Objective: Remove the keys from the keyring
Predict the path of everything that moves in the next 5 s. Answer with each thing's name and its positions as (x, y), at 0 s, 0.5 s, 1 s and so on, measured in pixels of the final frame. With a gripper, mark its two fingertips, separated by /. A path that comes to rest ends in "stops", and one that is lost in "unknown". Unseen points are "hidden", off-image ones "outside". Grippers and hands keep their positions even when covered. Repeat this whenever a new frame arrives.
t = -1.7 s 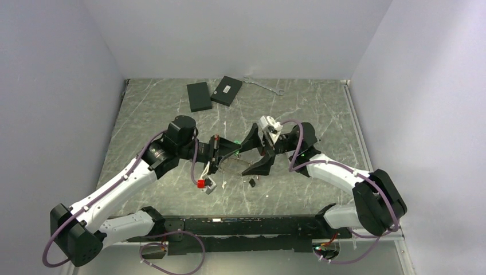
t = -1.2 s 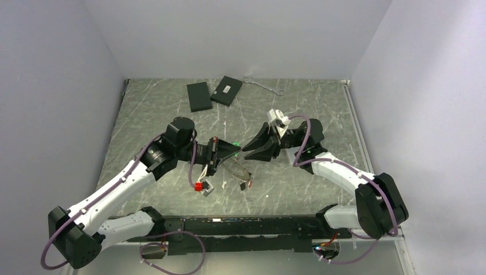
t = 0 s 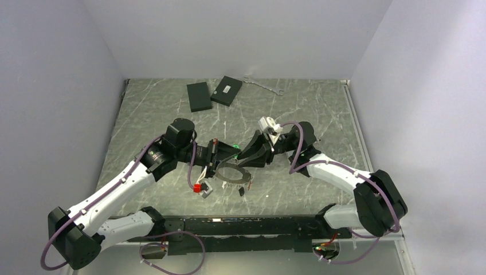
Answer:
green-tagged key: (236, 150) (235, 150) (235, 151) (235, 153) (236, 154) (236, 154) (234, 151) (234, 151) (233, 151) (228, 151) (226, 159)
red-tagged key: (249, 185) (251, 182) (251, 182) (252, 185) (252, 187) (251, 181) (251, 175) (237, 201) (226, 197) (233, 193) (220, 196)
key with black fob: (241, 191) (243, 188) (244, 187) (245, 193) (243, 194) (243, 187) (243, 180) (239, 187) (226, 192) (233, 195) (226, 201)
small black-headed key: hidden hidden hidden hidden hidden hidden hidden (233, 200) (224, 191) (233, 185) (226, 184)
robot's left gripper: (240, 152)/(240, 152) (240, 152)/(240, 152) (238, 151)/(238, 151) (239, 155)/(239, 155) (240, 156)/(240, 156) (240, 157)/(240, 157) (238, 153)/(238, 153) (238, 153)/(238, 153) (238, 153)/(238, 153) (231, 151)/(231, 151) (226, 164)/(226, 164)
robot's right gripper: (238, 165)/(235, 159) (237, 168)/(234, 160) (239, 174)/(232, 158) (236, 164)/(233, 154) (236, 164)/(233, 156) (234, 161)/(234, 160) (233, 162)/(233, 161) (234, 167)/(232, 161) (233, 164)/(232, 164) (236, 155)/(236, 155) (238, 159)/(238, 158)

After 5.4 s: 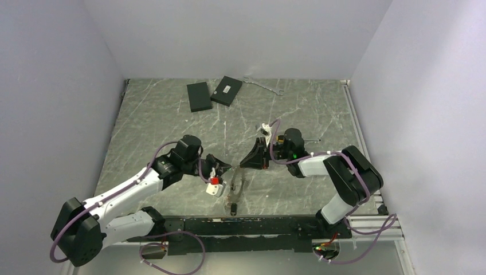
red-tagged key: (227, 204) (228, 203) (229, 202) (229, 202) (229, 202) (229, 202) (230, 200) (233, 199) stops
robot's right gripper: (240, 165)/(240, 163) (241, 167)/(239, 158) (239, 173)/(237, 168) (234, 173)/(233, 167) (233, 176)/(232, 169) (232, 173)/(232, 170) (231, 172)/(231, 171) (233, 169)/(233, 169) (234, 167)/(234, 167) (237, 167)/(237, 167) (239, 166)/(239, 166)

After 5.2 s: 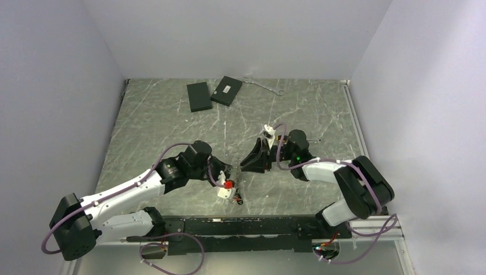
red-tagged key: (235, 198) (237, 197) (238, 193) (243, 192) (247, 190) (250, 185) (243, 187) (238, 189) (240, 189) stops
key with black fob: (240, 201) (240, 200) (244, 194) (247, 193) (245, 191) (246, 187) (246, 184) (248, 187) stops
small black-headed key: (237, 192) hidden hidden hidden hidden hidden (241, 182) stops
robot's left gripper: (231, 168)/(231, 168) (233, 164)/(233, 164) (237, 165)/(237, 165) (237, 165)/(237, 165) (233, 164)/(233, 164) (231, 164)/(231, 164) (232, 161)/(232, 161) stops
robot's right gripper: (241, 169)/(240, 164) (241, 169)/(240, 159) (238, 170)/(236, 160) (236, 172)/(233, 163) (234, 168)/(234, 168) (236, 162)/(236, 162) (238, 159)/(238, 159) (239, 165)/(240, 160) (238, 162)/(237, 152) (236, 172)/(234, 162) (234, 170)/(232, 162)

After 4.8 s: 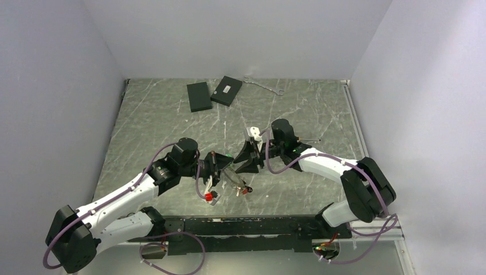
red-tagged key: (244, 191) (240, 194) (239, 189) (238, 189) (239, 190) (246, 189) (245, 188) (247, 189) (235, 193) (232, 191) (241, 194)
small black-headed key: (243, 183) (242, 185) (241, 180) (240, 182) (241, 183) (244, 182) (245, 180) (245, 180) (236, 184) (232, 183) (243, 183)
robot's right gripper: (235, 171)/(233, 162) (233, 166)/(233, 166) (237, 158)/(237, 158) (238, 159)/(238, 159) (241, 171)/(241, 165) (237, 169)/(236, 157) (232, 169)/(231, 162) (234, 165)/(234, 165) (236, 161)/(236, 161) (240, 173)/(239, 163) (238, 172)/(237, 162)

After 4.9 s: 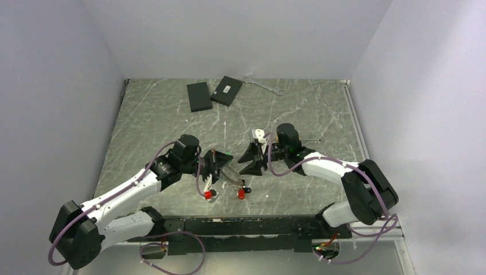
large metal keyring: (231, 175) (232, 177) (231, 176) (231, 173) (234, 170) (239, 164) (241, 162) (241, 162) (243, 161) (252, 154) (257, 149)
green-tagged key: (229, 155) (229, 157) (227, 159) (223, 162) (222, 163) hidden (163, 164) (160, 162) (156, 160) stops
red-tagged key: (241, 194) (240, 194) (239, 194) (240, 192) (240, 189) (235, 183) (236, 181) (237, 181) (238, 181) (246, 172) (250, 167)
key with black fob: (248, 190) (248, 190) (248, 190) (248, 189) (248, 188) (248, 185) (248, 185) (248, 185) (248, 185) (252, 173) (257, 168)
small black-headed key: (243, 183) (242, 185) (241, 184) (242, 183) (242, 179) (238, 174) (239, 174) (239, 175) (241, 174) (250, 165) (251, 158)
robot's left gripper: (232, 159)/(232, 159) (232, 161)/(232, 161) (230, 161)/(230, 161) (225, 170)/(225, 170) (219, 161)/(219, 161) (192, 153)/(192, 153) (167, 164)/(167, 164) (164, 163)/(165, 163) (154, 158)/(169, 161) (150, 153)/(168, 157) (148, 145)/(166, 150)
robot's right gripper: (239, 173)/(238, 162) (232, 172)/(231, 163) (231, 167)/(231, 167) (233, 163)/(233, 163) (238, 157)/(238, 157) (243, 151)/(243, 151) (243, 151)/(243, 151) (243, 152)/(243, 152) (244, 152)/(244, 151) (254, 141)/(254, 141) (268, 138)/(268, 138)

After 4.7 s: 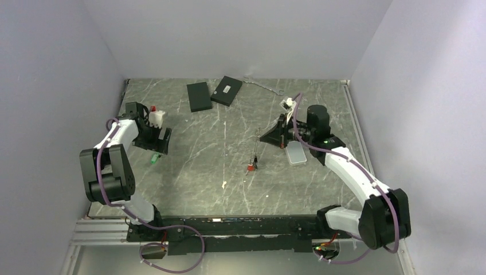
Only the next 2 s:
large metal keyring: (257, 149) (257, 149) (258, 148) (252, 146) (248, 144)
key with black fob: (255, 165) (258, 170) (261, 174) (259, 169) (256, 166)
small black-headed key: (255, 159) (248, 158) (241, 156) (237, 155) (235, 155)
robot's left gripper: (148, 148)/(167, 153) (148, 144)/(167, 149) (154, 138)/(171, 142) (162, 136)/(178, 139) (161, 129)/(178, 131)
robot's right gripper: (260, 138)/(260, 138) (268, 140)/(268, 140) (247, 136)/(247, 136) (235, 133)/(235, 133) (236, 126)/(247, 116)

